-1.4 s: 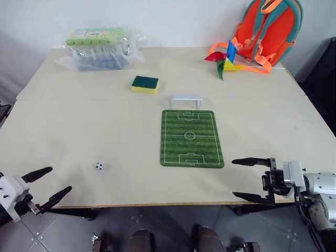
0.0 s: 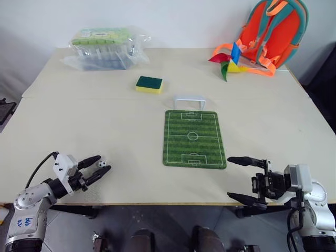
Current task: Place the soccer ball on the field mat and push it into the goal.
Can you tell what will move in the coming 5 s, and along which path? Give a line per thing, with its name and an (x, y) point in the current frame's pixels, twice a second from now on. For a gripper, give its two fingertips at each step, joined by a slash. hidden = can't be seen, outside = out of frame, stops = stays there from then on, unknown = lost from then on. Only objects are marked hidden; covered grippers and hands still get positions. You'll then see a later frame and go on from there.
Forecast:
small black and white soccer ball: (102, 164) (141, 146) (176, 150) (201, 157) (196, 158) (193, 160) (192, 160) (196, 157) (194, 157) (188, 136) (183, 114)
left gripper: (100, 156)/(111, 167) (144, 142)/(148, 151) (180, 146)/(182, 155) (205, 154)/(207, 162) (200, 154)/(202, 163) (177, 156)/(179, 169) (154, 157)/(155, 174) (145, 187)/(146, 192) (190, 172)/(191, 176) (175, 154)/(177, 157) (161, 135)/(163, 139)
right gripper: (227, 159)/(227, 193) (246, 155)/(242, 187) (253, 156)/(246, 186) (255, 159)/(247, 188) (257, 160)/(249, 189) (256, 160)/(249, 188) (256, 160)/(249, 188) (261, 160)/(256, 190) (276, 163)/(269, 190) (274, 156)/(261, 178) (271, 148)/(253, 167)

